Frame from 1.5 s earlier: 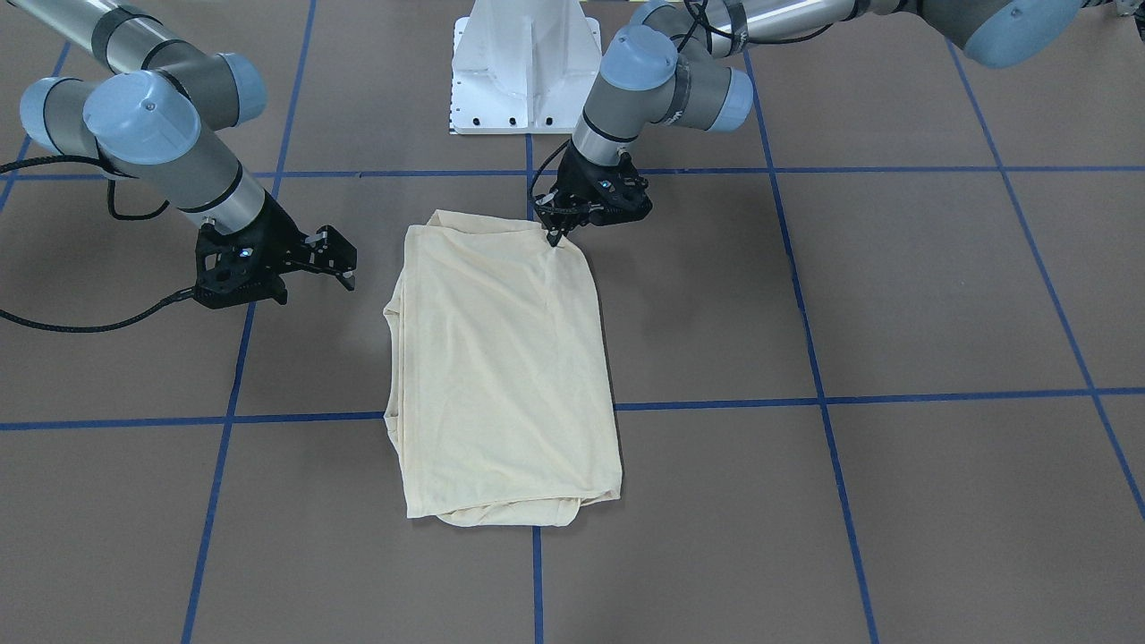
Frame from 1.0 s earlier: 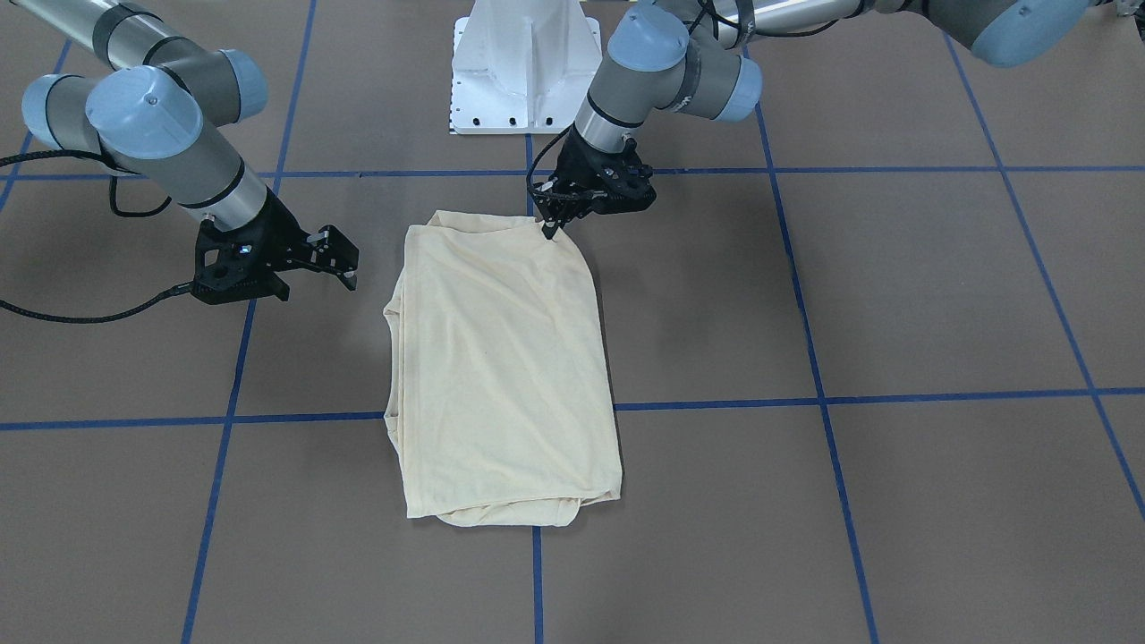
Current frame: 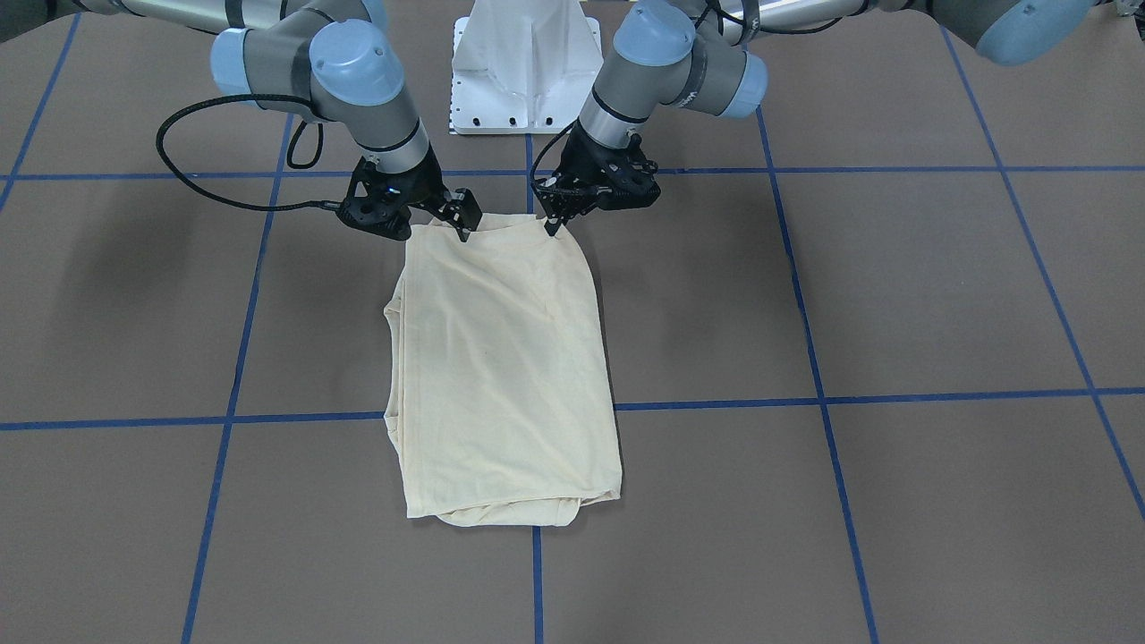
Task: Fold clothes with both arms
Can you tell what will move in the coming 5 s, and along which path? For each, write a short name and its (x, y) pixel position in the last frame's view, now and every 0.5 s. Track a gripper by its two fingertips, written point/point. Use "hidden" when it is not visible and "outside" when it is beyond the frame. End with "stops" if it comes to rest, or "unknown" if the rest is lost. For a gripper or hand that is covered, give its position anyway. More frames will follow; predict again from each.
cream folded shirt: (501, 372) (501, 372) (501, 372) (501, 372) (501, 372) (501, 372) (500, 371) (499, 370) (499, 368) (499, 364) (504, 314)
robot's left gripper: (551, 234)/(549, 234) (551, 234)/(549, 234) (550, 233)/(548, 233) (551, 233)/(549, 233) (552, 234)/(550, 234) (552, 235)/(550, 235) (552, 235)/(550, 235) (552, 235)/(550, 235) (551, 234)/(550, 234) (549, 225)/(547, 225) (537, 170)/(536, 170)
robot's right gripper: (464, 238)/(409, 224) (469, 229)/(420, 208) (463, 231)/(414, 209) (461, 234)/(412, 212) (463, 236)/(416, 215) (461, 237)/(420, 219) (461, 237)/(421, 219) (446, 233)/(436, 229) (443, 232)/(441, 231) (441, 219)/(439, 219) (427, 190)/(424, 190)

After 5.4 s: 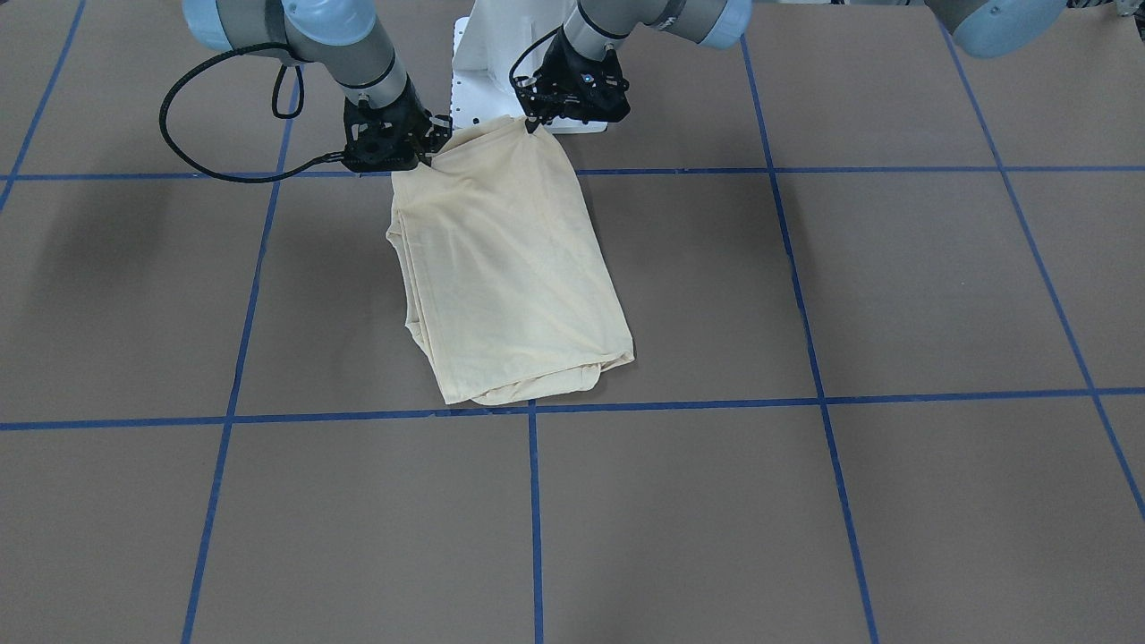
cream folded shirt: (508, 268) (515, 290) (521, 311) (524, 321) (526, 329) stops
robot's left gripper: (530, 132)/(529, 132) (542, 149)/(540, 149) (581, 218)/(579, 218) (600, 294)/(598, 294) (604, 325)/(602, 325) (601, 340)/(599, 340) (605, 344)/(602, 344) (670, 357)/(629, 361) (728, 331)/(669, 334) (736, 329)/(678, 332) (738, 328)/(680, 332)
robot's right gripper: (427, 165)/(425, 165) (422, 207)/(420, 208) (455, 270)/(452, 270) (472, 342)/(469, 343) (472, 371)/(469, 372) (486, 378)/(483, 378) (493, 378)/(489, 378) (525, 370)/(479, 377) (561, 329)/(498, 346) (568, 320)/(509, 338) (587, 366)/(526, 383)

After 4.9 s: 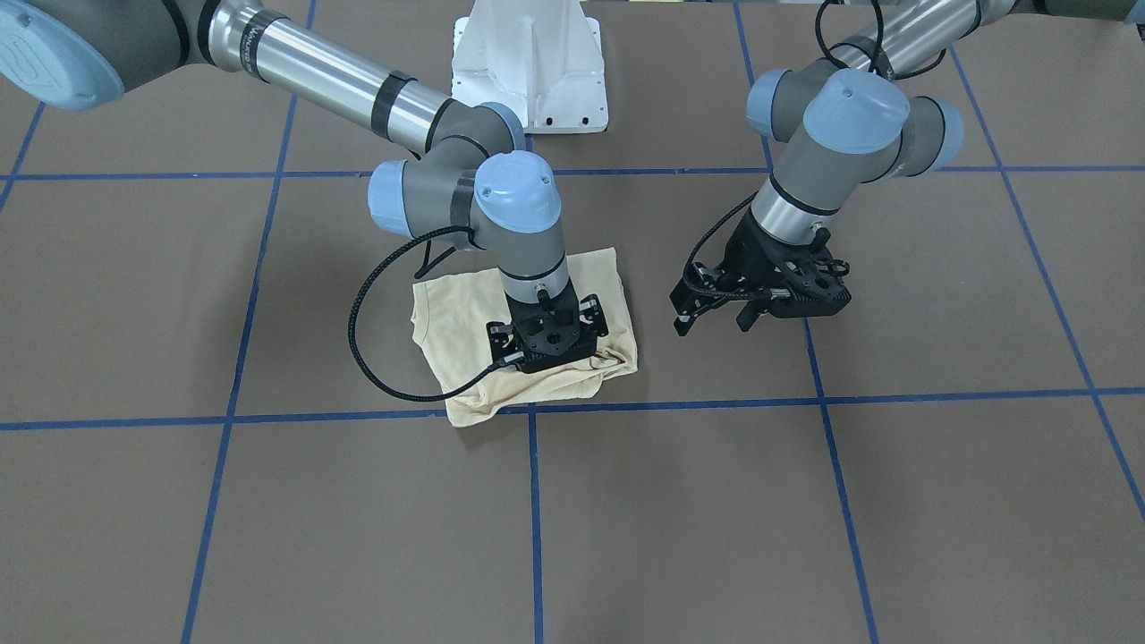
robot's left gripper: (738, 328)/(680, 332) (738, 328)/(680, 332) (760, 331)/(702, 333) (879, 328)/(816, 325) (1022, 330)/(956, 332) (1066, 331)/(1000, 336) (1142, 313)/(1067, 317) outside outside outside outside
robot's right gripper: (584, 356)/(523, 373) (584, 394)/(520, 411) (547, 420)/(479, 436) (361, 467)/(278, 487) (133, 485)/(39, 502) (20, 479)/outside outside outside outside outside outside

